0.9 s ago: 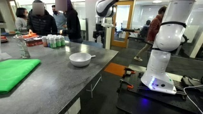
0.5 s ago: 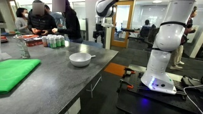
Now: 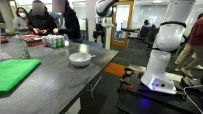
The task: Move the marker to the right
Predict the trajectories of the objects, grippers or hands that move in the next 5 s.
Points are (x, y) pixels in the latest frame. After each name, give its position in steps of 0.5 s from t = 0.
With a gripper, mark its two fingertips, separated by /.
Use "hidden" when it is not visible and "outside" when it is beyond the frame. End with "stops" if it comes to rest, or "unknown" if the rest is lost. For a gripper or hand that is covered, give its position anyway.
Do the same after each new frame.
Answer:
marker with black cap: (90, 57) (90, 57) (90, 57) (90, 57) (90, 57) (90, 56) (90, 53) (89, 52) (87, 52) stops
gripper: (101, 41)/(96, 42) (96, 42)/(93, 45) (93, 45)/(92, 49) (91, 50)/(95, 53) (91, 54)/(95, 57) (92, 56)/(94, 57) (93, 54)/(93, 55) (93, 51)/(94, 52) (91, 51)/(91, 52) (90, 50)/(91, 52) (90, 48)/(91, 51)

